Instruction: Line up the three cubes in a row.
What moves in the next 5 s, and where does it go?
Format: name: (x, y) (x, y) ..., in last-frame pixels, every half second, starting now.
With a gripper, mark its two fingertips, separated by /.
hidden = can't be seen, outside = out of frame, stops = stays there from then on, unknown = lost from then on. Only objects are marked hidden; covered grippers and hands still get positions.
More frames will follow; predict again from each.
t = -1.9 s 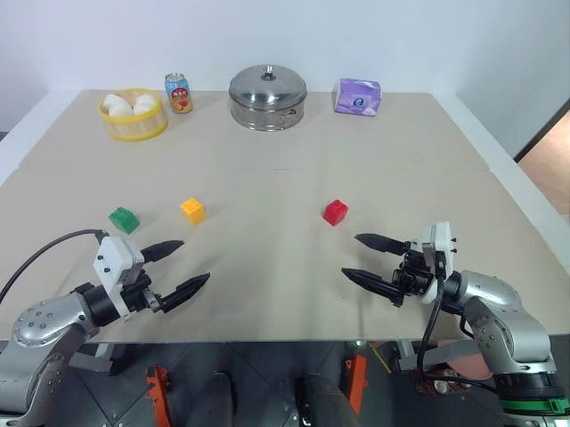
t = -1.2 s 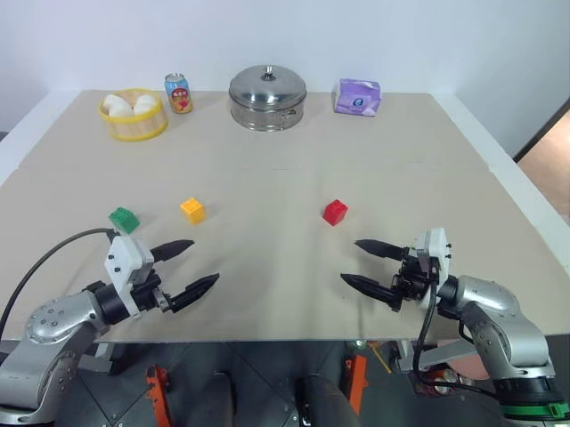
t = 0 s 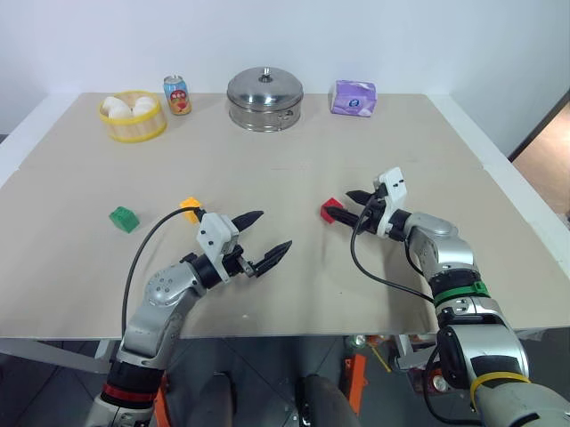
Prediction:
red cube: (332, 211) (332, 211) (332, 211) (333, 208) (331, 241) (324, 273) stops
green cube: (124, 220) (124, 220) (124, 220) (124, 220) (122, 220) (121, 221) (120, 221) (116, 221) stops
left gripper: (264, 212)/(292, 241) (265, 210)/(294, 238) (265, 210)/(293, 239) (264, 209)/(292, 238) (249, 235)/(268, 273) (240, 251)/(253, 296) (225, 245)/(241, 287) (145, 220)/(173, 247) (97, 206)/(132, 223) (104, 203)/(136, 217) (110, 214)/(135, 223)
right gripper: (346, 193)/(323, 207) (348, 188)/(325, 203) (342, 190)/(319, 206) (339, 200)/(320, 210) (334, 234)/(322, 251) (322, 261)/(318, 289) (305, 251)/(310, 290) (273, 214)/(272, 254) (255, 193)/(251, 233) stops

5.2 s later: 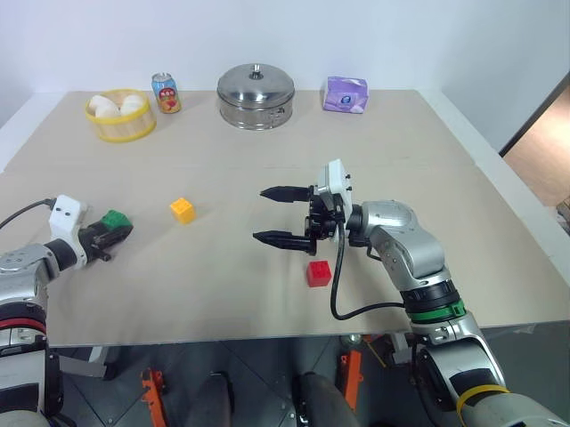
green cube: (116, 222) (188, 250) (265, 274) stops
yellow cube: (183, 210) (182, 210) (181, 210) (181, 210) (181, 210) (181, 210) (180, 210) (178, 212) (191, 235) (204, 257) (214, 276)
left gripper: (113, 220)/(134, 227) (189, 246)/(203, 259) (269, 267)/(277, 286) (273, 262)/(281, 292) (278, 258)/(285, 298) (231, 219)/(247, 250) (191, 193)/(213, 216) (180, 203)/(205, 222) (198, 227)/(215, 246) (216, 251)/(225, 269) (231, 271)/(234, 289)
right gripper: (260, 193)/(252, 235) (288, 206)/(284, 248) (315, 222)/(314, 264) (317, 220)/(315, 263) (320, 219)/(316, 262) (314, 202)/(310, 244) (306, 190)/(301, 232) (300, 191)/(295, 232) (305, 197)/(300, 239) (309, 203)/(305, 246) (313, 209)/(310, 253)

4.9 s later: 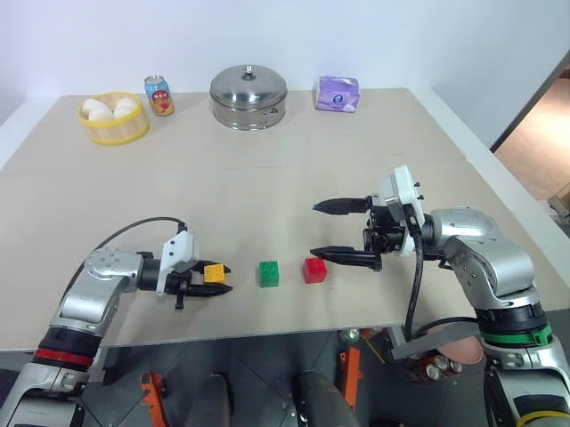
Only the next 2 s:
left gripper: (231, 270)/(233, 288) (232, 272)/(234, 293) (234, 270)/(235, 303) (203, 229)/(216, 259) (159, 175)/(191, 193)
right gripper: (313, 207)/(309, 251) (313, 214)/(312, 259) (313, 217)/(313, 264) (330, 203)/(322, 240) (356, 181)/(334, 205)

